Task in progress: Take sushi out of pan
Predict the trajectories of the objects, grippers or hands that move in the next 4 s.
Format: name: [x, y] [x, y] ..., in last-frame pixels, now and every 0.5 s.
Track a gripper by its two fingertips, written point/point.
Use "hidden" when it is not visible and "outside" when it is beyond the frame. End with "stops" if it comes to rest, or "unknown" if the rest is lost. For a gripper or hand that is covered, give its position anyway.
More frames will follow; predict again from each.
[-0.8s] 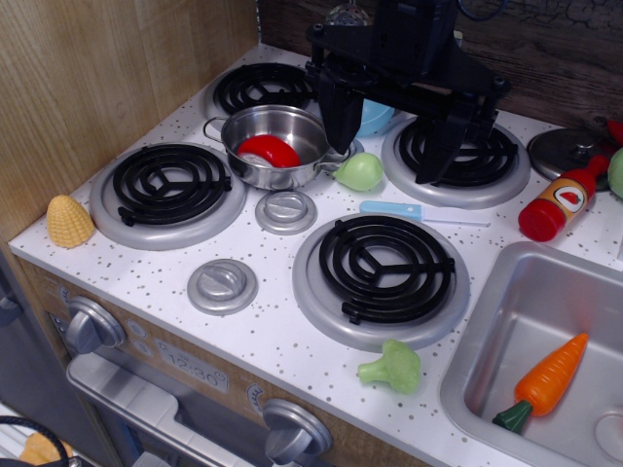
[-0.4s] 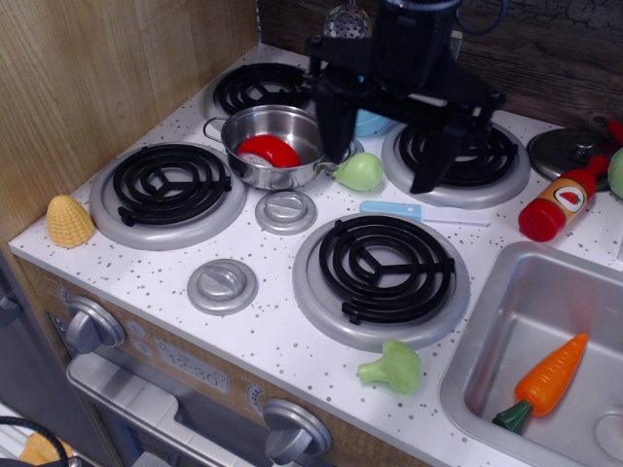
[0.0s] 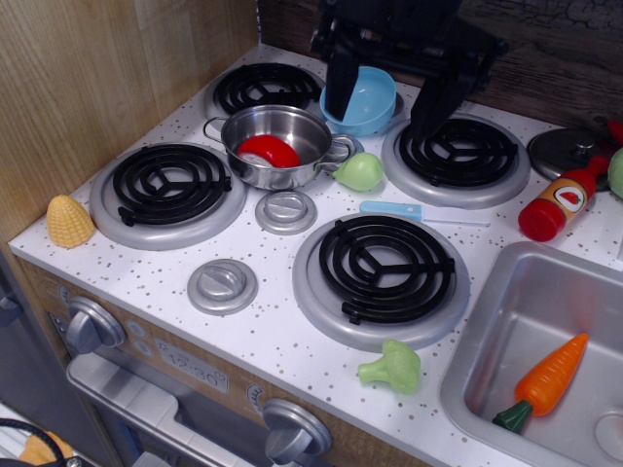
red and white sushi: [268, 157] [268, 157] [268, 157] [268, 157] [265, 145] [259, 116] [252, 88] [211, 113] [182, 144]
black robot gripper: [335, 119]/[419, 139] [320, 110]/[388, 112] [284, 123]/[344, 118] [262, 145]/[320, 140] [245, 147]/[301, 142] [237, 118]/[289, 114] [229, 90]/[276, 86] [185, 118]/[232, 111] [157, 134]/[211, 125]

